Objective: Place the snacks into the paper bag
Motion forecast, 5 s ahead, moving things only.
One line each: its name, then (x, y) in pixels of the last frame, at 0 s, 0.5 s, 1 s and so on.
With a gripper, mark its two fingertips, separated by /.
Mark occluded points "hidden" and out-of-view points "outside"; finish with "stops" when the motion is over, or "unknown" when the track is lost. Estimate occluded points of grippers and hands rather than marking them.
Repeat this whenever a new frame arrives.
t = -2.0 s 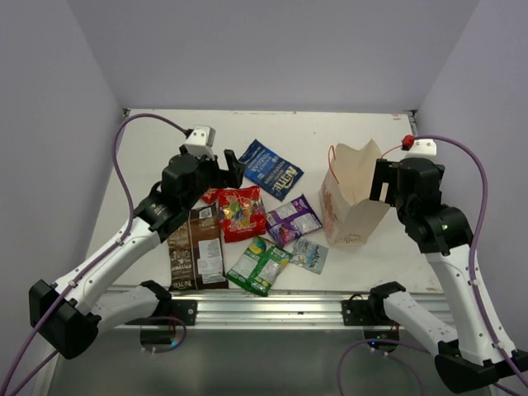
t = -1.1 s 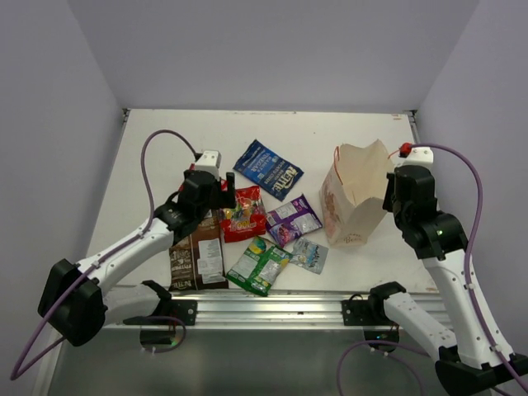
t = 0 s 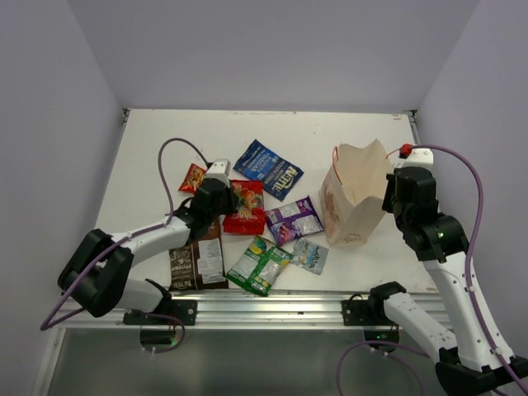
large red candy bag: (244, 207) (306, 106) (343, 144) (363, 164) (365, 174) (359, 198) stops
brown chip bag: (196, 248) (196, 248) (196, 248) (196, 248) (196, 248) (196, 248) (196, 248) (196, 248) (196, 248) (197, 247) (245, 194)
robot's left gripper: (237, 197)/(237, 197) (297, 96)/(298, 96) (361, 129)/(361, 129) (361, 152)/(361, 152) (363, 161)/(371, 165) (359, 143)/(386, 160) (227, 185)/(258, 183) (192, 231)/(219, 221) (193, 223)/(219, 215) (205, 217)/(207, 216) (245, 176)/(245, 176)

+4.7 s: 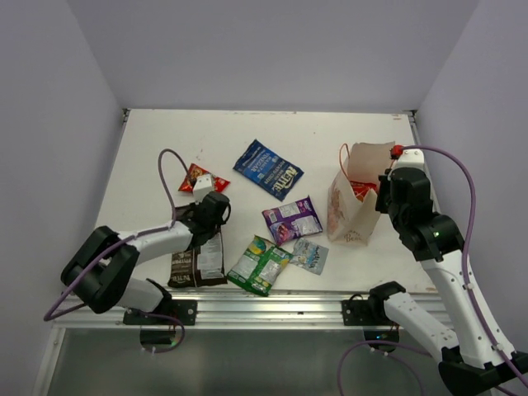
brown chip bag: (198, 246) (289, 145) (336, 126) (371, 111) (384, 108) (391, 112) (391, 105) (393, 107) (395, 109) (391, 121) (382, 147)
robot's left gripper: (214, 213)/(214, 213) (280, 133)/(280, 133) (376, 93)/(376, 93) (385, 76)/(385, 76) (394, 62)/(394, 62) (404, 72)/(404, 72) (408, 67)/(408, 67) (414, 75)/(414, 75) (414, 73)/(414, 73) (414, 76)/(414, 76) (412, 113)/(412, 113)

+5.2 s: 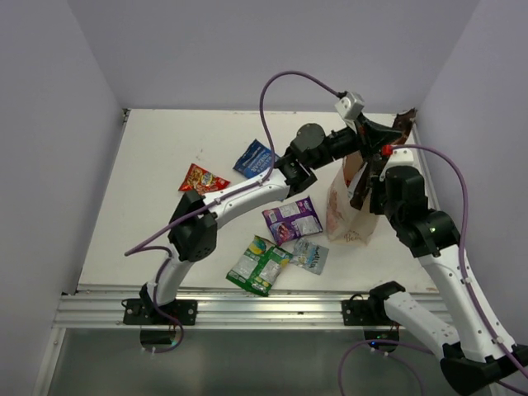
brown chip bag: (378, 160) (366, 162) (360, 173) (349, 179) (348, 181) (350, 182) (350, 182) (351, 182) (350, 184) (348, 187) (346, 187)
purple snack bag: (293, 220) (290, 220) (291, 220) (291, 220) (293, 220) (297, 219) (300, 215) (313, 156) (365, 144) (365, 172) (362, 199)
robot's left gripper: (401, 133)/(401, 133) (375, 151)/(375, 151) (357, 166)/(373, 181) (284, 178)/(305, 184) (253, 216)/(272, 220) (258, 220)/(280, 224) (283, 222)/(283, 222) (308, 151)/(308, 151) (365, 144)/(365, 144) (356, 155)/(356, 155) (331, 153)/(357, 169)
robot's right gripper: (375, 193)/(375, 193) (380, 192)/(380, 192) (379, 197)/(379, 197) (387, 198)/(387, 198) (391, 198)/(392, 198) (390, 198)/(390, 198) (388, 198)/(388, 198) stops

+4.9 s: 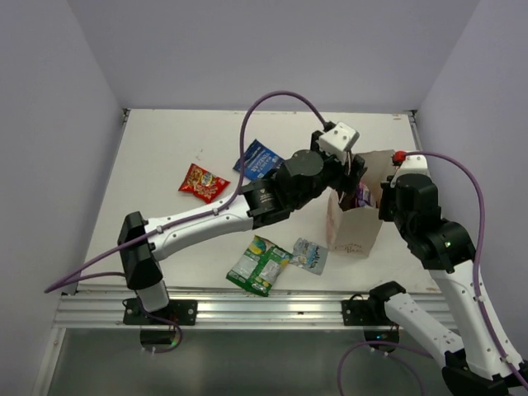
blue Kettle chip bag: (268, 169) (268, 169) (268, 169) (272, 168) (275, 167) (288, 146) (352, 106) (373, 121) (369, 167) (374, 182) (378, 183)
robot's left gripper: (341, 151)/(366, 167) (234, 120)/(263, 117) (235, 143)/(260, 142) (236, 160)/(259, 160) (249, 164)/(249, 164) (274, 130)/(274, 130) (344, 92)/(344, 92) (385, 103)/(385, 103) (364, 158)/(364, 158) (346, 175)/(363, 187) (261, 200)/(286, 208)

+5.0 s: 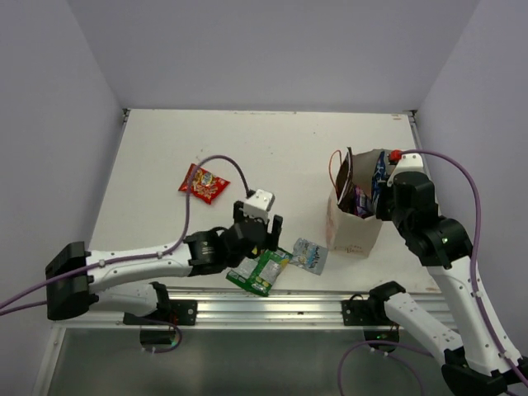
green snack bag: (259, 266) (259, 266) (289, 222) (323, 168) (362, 160) (368, 184) (366, 197) (364, 199) stops
small red snack packet: (204, 183) (204, 183) (204, 183) (204, 183) (204, 183) (204, 183) (204, 183) (204, 183) (204, 183) (204, 183) (220, 165)
robot's left gripper: (256, 217)/(279, 226) (237, 252)/(259, 261) (264, 256)/(264, 256) (316, 158)/(316, 158) (353, 154)/(353, 154) (364, 179)/(364, 179) (360, 196)/(360, 196) (337, 163)/(358, 173) (186, 163)/(212, 157) (180, 182)/(205, 175) (200, 173)/(200, 173)

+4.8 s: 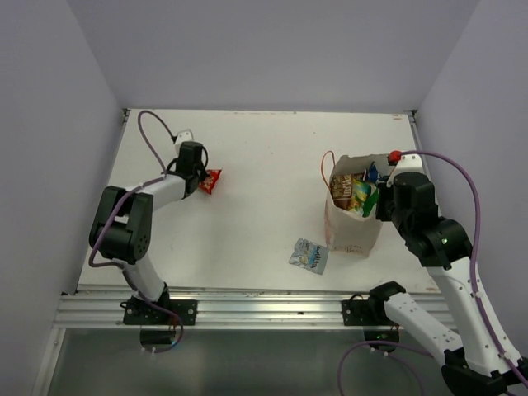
small red snack packet: (204, 178) (256, 134) (347, 167) (358, 178) (354, 186) (351, 188) stops
small silver snack packet: (309, 256) (309, 256) (309, 256) (309, 256) (309, 256) (309, 256) (309, 256) (309, 256) (311, 256) (309, 253) (330, 181)
robot's left gripper: (198, 172)/(198, 172) (249, 127)/(249, 127) (353, 157)/(353, 157) (371, 166)/(371, 166) (356, 176)/(356, 176) (323, 173)/(346, 194) (285, 213)/(309, 228) (285, 240)/(308, 257) (297, 249)/(317, 265) (305, 255)/(305, 255) (313, 187)/(313, 187)

